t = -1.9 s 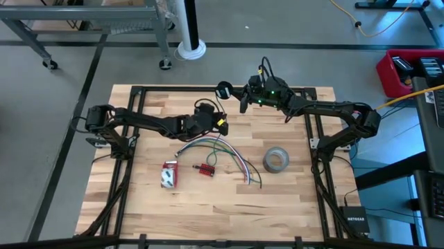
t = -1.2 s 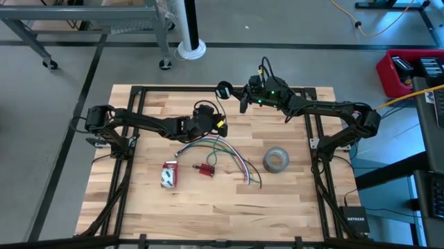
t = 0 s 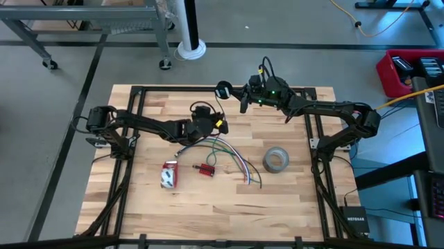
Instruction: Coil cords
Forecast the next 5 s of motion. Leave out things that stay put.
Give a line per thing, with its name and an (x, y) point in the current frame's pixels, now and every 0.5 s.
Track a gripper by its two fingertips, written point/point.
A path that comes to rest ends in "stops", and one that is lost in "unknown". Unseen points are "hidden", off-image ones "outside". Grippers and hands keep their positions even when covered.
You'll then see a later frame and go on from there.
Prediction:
black wire spool: (223, 91) (223, 92) (223, 91) (223, 91) (223, 91) (223, 91) (223, 91) (223, 92) (221, 99) (223, 102) (223, 104)
robot's left gripper: (220, 112)/(224, 113) (221, 113)/(224, 114) (222, 115)/(225, 115) (223, 117)/(226, 117) (222, 115)/(225, 116) (222, 119)/(223, 120) (225, 120)/(225, 120) (233, 118)/(233, 118) (238, 113)/(239, 113) (235, 114)/(235, 114) (228, 108)/(228, 108)
robot's right gripper: (228, 90)/(229, 90) (228, 92)/(228, 92) (227, 90)/(227, 90) (228, 88)/(228, 88) (228, 91)/(228, 91) (228, 91)/(228, 91) (228, 90)/(228, 90) (228, 91)/(228, 91) (226, 99)/(226, 99) (228, 103)/(228, 103) (229, 105)/(229, 105)

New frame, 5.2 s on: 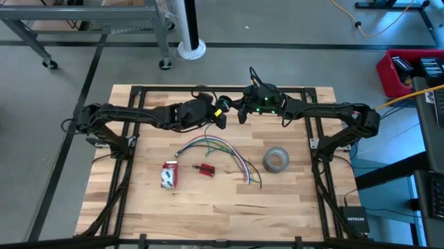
thin green wire: (209, 136) (204, 136) (198, 138) (196, 139) (201, 140) (203, 141) (204, 142) (203, 142) (204, 142) (206, 141) (212, 138)
robot's left gripper: (225, 107)/(225, 107) (218, 101)/(218, 101) (212, 104)/(213, 104) (210, 109)/(211, 110) (208, 111)/(212, 114) (202, 115)/(204, 117) (201, 114)/(204, 116) (200, 112)/(203, 114) (203, 112)/(205, 113) (211, 116)/(211, 116) (228, 122)/(228, 122)
robot's right gripper: (229, 105)/(229, 105) (229, 104)/(229, 104) (228, 103)/(228, 103) (227, 102)/(227, 102) (226, 101)/(226, 101) (226, 100)/(226, 100) (226, 100)/(226, 100) (226, 100)/(226, 100) (226, 100)/(226, 100) (226, 96)/(226, 96) (226, 96)/(226, 96)

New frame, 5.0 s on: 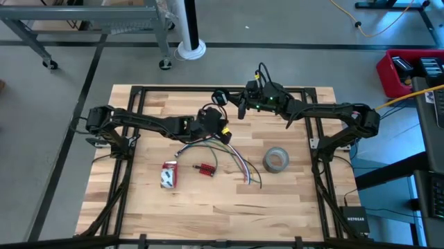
black wire spool: (220, 98) (220, 97) (221, 100) (223, 104) (224, 107) stops
thin green wire: (212, 138) (217, 139) (222, 140) (226, 141) (227, 140) (224, 138) (220, 138) (216, 137) (211, 134) stops
robot's left gripper: (228, 122)/(228, 122) (232, 119)/(232, 119) (235, 117)/(235, 117) (235, 112)/(235, 112) (234, 108)/(234, 108) (225, 107)/(225, 107) (220, 106)/(220, 106) (214, 107)/(215, 107) (207, 112)/(209, 113) (200, 116)/(202, 117) (187, 124)/(190, 127)
robot's right gripper: (226, 96)/(226, 96) (226, 96)/(226, 96) (226, 100)/(226, 100) (228, 104)/(228, 104) (229, 107)/(229, 107) stops

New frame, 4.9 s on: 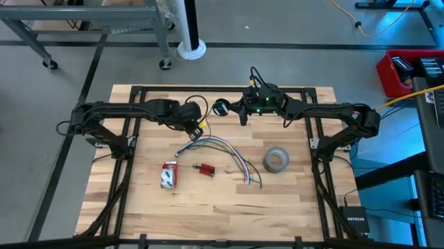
black wire spool: (221, 107) (230, 113) (235, 117) (234, 115) (233, 111) (231, 105) (224, 100) (216, 99) (215, 99) (214, 101) (214, 104)
thin green wire: (209, 131) (213, 133) (217, 134) (217, 132) (216, 129) (216, 126) (216, 124) (215, 123) (218, 123) (223, 124) (226, 126)
robot's left gripper: (193, 122)/(195, 125) (186, 127)/(188, 129) (211, 133)/(212, 134) (215, 135)/(216, 137) (217, 127)/(218, 129) (218, 129)/(218, 129) (220, 128)/(220, 128) (222, 127)/(222, 127) (223, 131)/(223, 131) (229, 127)/(229, 127) (231, 122)/(231, 122)
robot's right gripper: (226, 107)/(226, 107) (235, 111)/(235, 111) (241, 118)/(241, 118) (238, 111)/(238, 111) (238, 111)/(238, 111) (237, 104)/(237, 104) (229, 101)/(229, 101) (221, 99)/(221, 99) (220, 100)/(220, 100) (220, 101)/(220, 101) (219, 104)/(219, 104)

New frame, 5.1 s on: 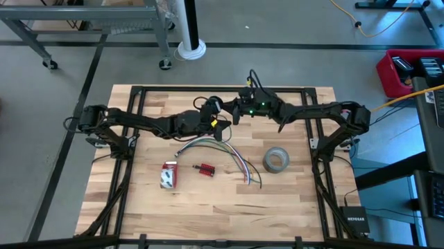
black wire spool: (214, 105) (214, 105) (215, 100) (216, 97) (216, 94) (216, 97) (216, 99) stops
thin green wire: (226, 127) (225, 127) (219, 122) (218, 119) (219, 116) (225, 114) (223, 115) (222, 115) stops
robot's left gripper: (231, 122)/(231, 122) (230, 126)/(230, 126) (227, 124)/(227, 124) (219, 119)/(219, 119) (227, 128)/(227, 128) (237, 128)/(237, 128) (235, 129)/(235, 129) (231, 126)/(231, 126) (230, 122)/(230, 122) (229, 118)/(229, 118) (232, 116)/(232, 116)
robot's right gripper: (219, 106)/(219, 106) (219, 105)/(219, 105) (220, 102)/(220, 102) (221, 97)/(221, 97) (222, 94)/(222, 94) (223, 97)/(223, 97) (222, 100)/(222, 100) stops

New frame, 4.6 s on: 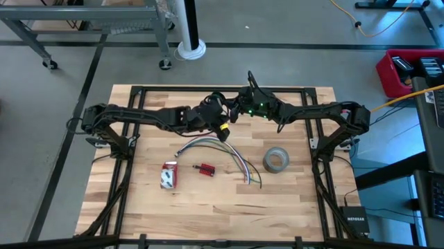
black wire spool: (216, 100) (216, 101) (216, 102) (215, 105) (214, 110) (214, 110) (214, 110) stops
thin green wire: (221, 112) (219, 112) (217, 113) (215, 113) (215, 116) (215, 117) (215, 115) (215, 112) (215, 109) (216, 107) (215, 105)
robot's left gripper: (229, 118)/(229, 118) (231, 116)/(231, 116) (210, 118)/(210, 118) (202, 113)/(202, 113) (201, 105)/(201, 105) (207, 97)/(207, 97) (210, 96)/(210, 96) (216, 95)/(216, 96) (220, 90)/(220, 90) (228, 96)/(228, 96) (222, 81)/(222, 81)
robot's right gripper: (221, 101)/(221, 101) (222, 101)/(222, 101) (222, 102)/(222, 102) (220, 104)/(220, 104) (219, 110)/(219, 110) (219, 110)/(219, 110) (217, 112)/(217, 111) (218, 109)/(218, 109) stops

